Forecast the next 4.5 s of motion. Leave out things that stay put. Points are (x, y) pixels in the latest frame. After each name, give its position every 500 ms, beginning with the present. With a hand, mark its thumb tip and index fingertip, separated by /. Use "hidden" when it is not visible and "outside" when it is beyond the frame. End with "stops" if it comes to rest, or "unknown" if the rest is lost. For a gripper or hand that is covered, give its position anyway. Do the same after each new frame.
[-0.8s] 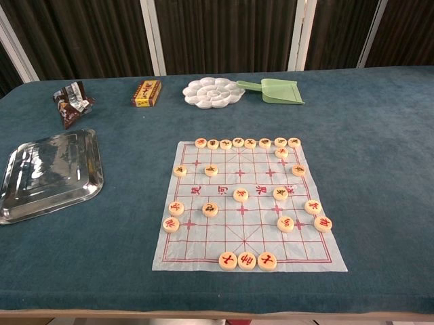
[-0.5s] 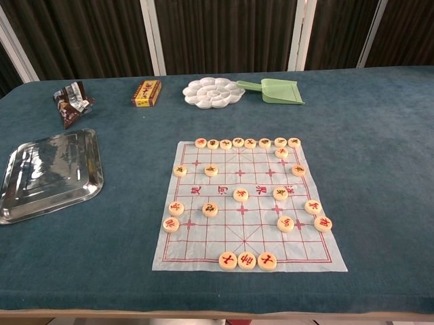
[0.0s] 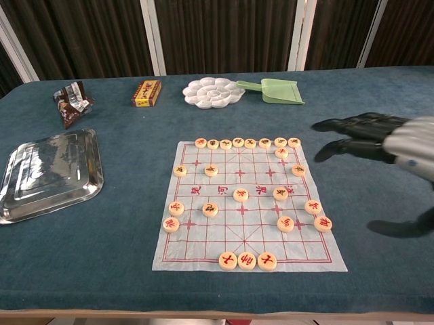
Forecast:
round xiangqi piece with red horse character: (285, 224) (285, 224) (285, 224) (285, 223) (285, 223) (277, 215) (243, 227) (243, 235) (242, 240) (242, 241)
robot hand: (368, 225)/(315, 160) (287, 223)/(260, 197) (289, 230)/(270, 211) (291, 232)/(276, 216) (290, 232)/(279, 216) (282, 225)/(271, 208) (248, 237)/(236, 220) (248, 245)/(237, 228) (250, 244)/(233, 224) (359, 193)/(317, 125)

